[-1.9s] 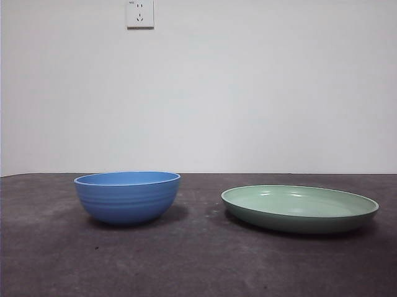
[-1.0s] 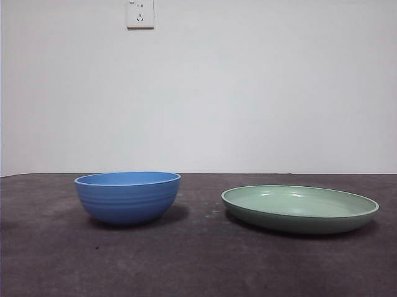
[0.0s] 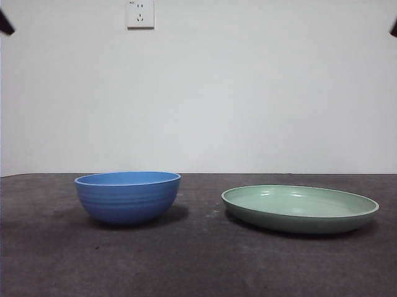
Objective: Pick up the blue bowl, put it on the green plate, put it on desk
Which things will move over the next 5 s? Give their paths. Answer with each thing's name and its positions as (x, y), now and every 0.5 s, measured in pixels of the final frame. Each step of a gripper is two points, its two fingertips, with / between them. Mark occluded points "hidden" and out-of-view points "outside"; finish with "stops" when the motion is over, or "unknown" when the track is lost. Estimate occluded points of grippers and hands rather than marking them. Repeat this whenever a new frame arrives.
blue bowl: (127, 198) (127, 198) (127, 198) (127, 198) (125, 197) (166, 136) (259, 128) (289, 186) (289, 190) (290, 192) (291, 194)
left gripper: (9, 35)/(14, 31) (23, 73)/(53, 56) (55, 119)/(100, 104) (65, 194)/(108, 186) (81, 190)/(89, 188) (122, 129)/(130, 127) (212, 129)/(219, 125) (240, 181)/(248, 179) (234, 159)/(244, 155) (217, 87)/(236, 78) (171, 25)/(190, 19)
right gripper: (391, 33)/(396, 37) (383, 25)/(396, 42) (378, 20)/(396, 45) (378, 20)/(396, 45) (378, 20)/(396, 45) (378, 20)/(396, 45) (378, 20)/(396, 45) (380, 25)/(396, 49) stops

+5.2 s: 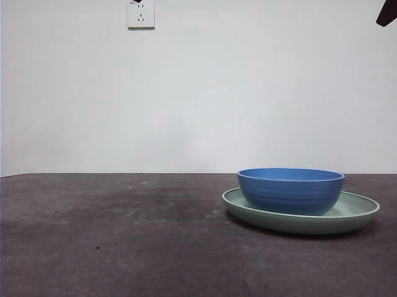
blue bowl: (291, 194) (291, 194) (291, 194) (291, 194) (291, 194) (291, 194) (291, 194) (290, 194) (275, 169) (234, 144) (195, 152)
green plate: (301, 210) (301, 210) (301, 210) (301, 210) (301, 210) (301, 210) (300, 210) (300, 211) (286, 187) (242, 161) (202, 169)
left gripper: (138, 1)/(155, 0) (111, 77)/(130, 47) (117, 71)/(135, 41) stops
right gripper: (380, 25)/(396, 50) (380, 25)/(396, 50) (381, 32)/(396, 56) (384, 87)/(396, 104) (353, 158)/(395, 169) (350, 192)/(383, 199) (351, 203)/(373, 205) (356, 206)/(366, 205) (341, 178)/(350, 178) (300, 158)/(307, 157) (264, 167)/(272, 166)

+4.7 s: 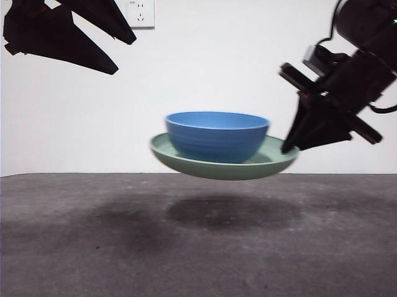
blue bowl: (217, 138) (185, 158) (171, 183) (171, 191) stops
green plate: (225, 155) (192, 176) (180, 199) (180, 207) stops
left gripper: (116, 72)/(134, 42) (116, 72)/(134, 42) (112, 76)/(130, 45) (110, 77)/(129, 46) (110, 77)/(129, 46) (110, 77)/(129, 46) (110, 77)/(129, 46) (110, 77)/(129, 46) (110, 77)/(129, 46) (113, 71)/(126, 52) (117, 64)/(122, 58)
right gripper: (283, 153)/(291, 152) (256, 173)/(263, 172) (243, 193)/(250, 194) (240, 198)/(252, 203) (240, 188)/(258, 197) (252, 142)/(276, 153) (283, 73)/(308, 88) (311, 32)/(334, 55) (316, 28)/(338, 53) (318, 33)/(333, 48) (321, 37)/(328, 42)

